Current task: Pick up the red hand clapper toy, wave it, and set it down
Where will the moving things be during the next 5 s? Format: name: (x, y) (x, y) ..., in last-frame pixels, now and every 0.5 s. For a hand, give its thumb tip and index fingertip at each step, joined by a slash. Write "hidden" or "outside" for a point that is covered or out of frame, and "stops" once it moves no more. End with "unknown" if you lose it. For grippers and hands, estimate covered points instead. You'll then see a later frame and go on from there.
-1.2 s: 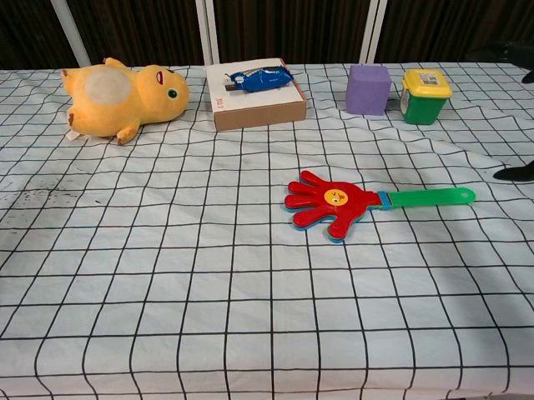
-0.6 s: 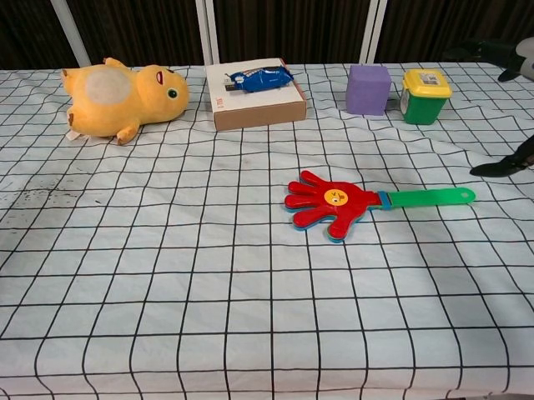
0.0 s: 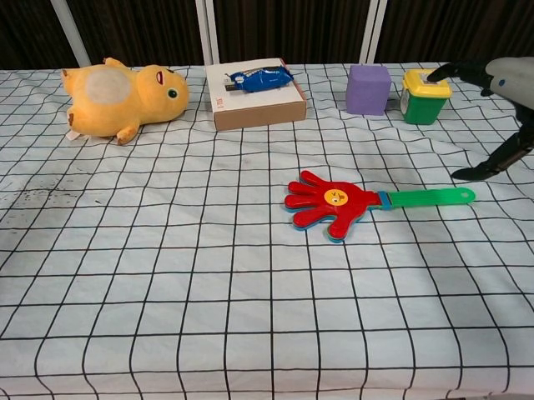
red hand clapper toy: (367, 202) (367, 202) (367, 202) (367, 202) (365, 202) (361, 200) (359, 193) (354, 176) (340, 101) (360, 49) (384, 106)
five-fingered robot hand: (452, 175)/(428, 79) (418, 188)/(405, 150) (399, 205)/(389, 173) (388, 209)/(383, 184) (381, 210)/(378, 189) (378, 206)/(374, 185) (377, 198)/(373, 176) (373, 182)/(371, 161) (355, 114)/(358, 95) (371, 65)/(377, 46) (396, 114)/(399, 91)

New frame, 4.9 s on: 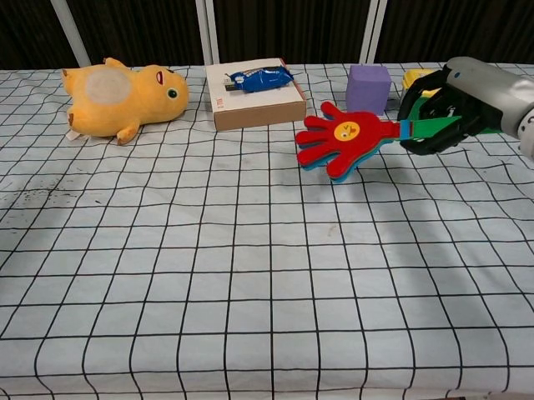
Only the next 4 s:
red hand clapper toy: (386, 136) (378, 22) (416, 43) (406, 87) (392, 27) (391, 108) (388, 157) (400, 178) (405, 192)
five-fingered robot hand: (401, 143)/(401, 120) (382, 32)/(393, 12) outside (414, 93)/(418, 76) (390, 34)/(398, 24) (406, 116)/(406, 94) (405, 163)/(403, 141) (418, 185)/(412, 163) (432, 194)/(421, 140)

